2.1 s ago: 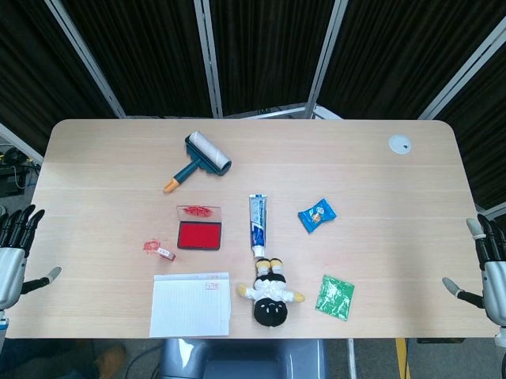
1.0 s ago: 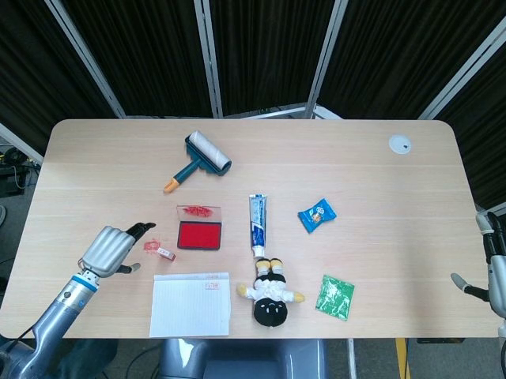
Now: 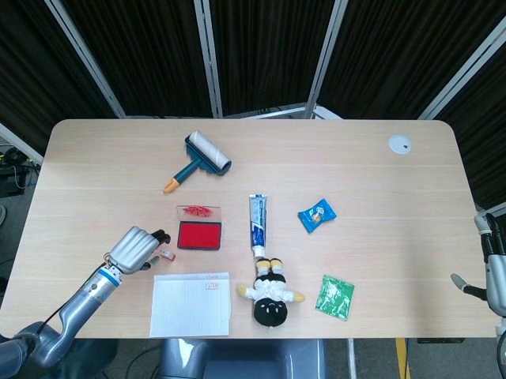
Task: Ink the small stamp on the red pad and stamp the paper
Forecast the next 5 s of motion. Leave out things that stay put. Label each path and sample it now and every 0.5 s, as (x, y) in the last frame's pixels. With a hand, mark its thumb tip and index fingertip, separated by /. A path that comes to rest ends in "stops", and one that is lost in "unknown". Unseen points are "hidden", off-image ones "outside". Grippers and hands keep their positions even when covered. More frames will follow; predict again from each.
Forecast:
small white and red stamp: (166, 254) (166, 254) (166, 254) (167, 253) (176, 243) (190, 229) (192, 229) (192, 232) stops
left robot hand: (158, 258)/(168, 241) (161, 257)/(171, 244) (163, 256)/(170, 246) (163, 255)/(169, 246) (173, 246)/(177, 237) (189, 232)/(191, 222) (191, 233)/(193, 223) (191, 235)/(193, 226) stops
right robot hand: (453, 276)/(477, 217) (454, 275)/(478, 217) (454, 275)/(478, 217) (455, 275)/(478, 218) (455, 274)/(480, 217) (457, 273)/(482, 215) (459, 274)/(485, 216) stops

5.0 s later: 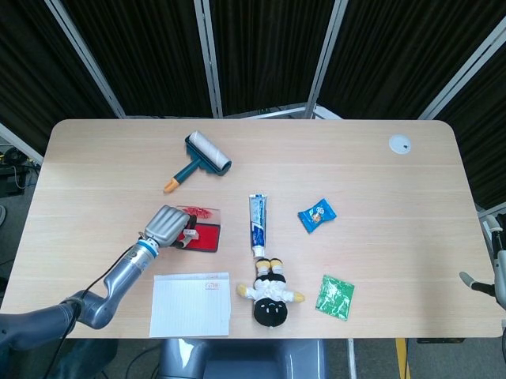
small white and red stamp: (191, 234) (188, 251) (182, 277) (182, 285) (186, 284) (188, 285) (188, 285) (188, 285) (188, 285) (186, 281) (174, 268)
left robot hand: (190, 237)/(192, 227) (186, 255)/(189, 245) (180, 280)/(184, 271) (181, 288)/(185, 278) (184, 288)/(188, 278) (187, 288)/(191, 279) (186, 288)/(190, 280) (186, 288)/(190, 280) (186, 288)/(189, 279) (184, 284)/(187, 275) (173, 272)/(175, 262)

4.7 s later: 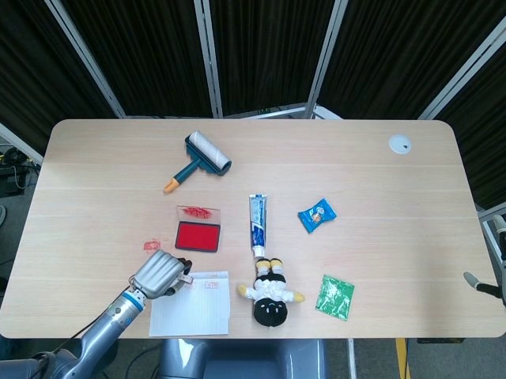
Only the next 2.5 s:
small white and red stamp: (184, 279) (168, 261) (154, 247) stops
left robot hand: (183, 282)/(186, 273) (166, 265)/(168, 255) (153, 250)/(154, 240) (154, 248)/(155, 238) (153, 251)/(155, 240) (151, 256)/(157, 235)

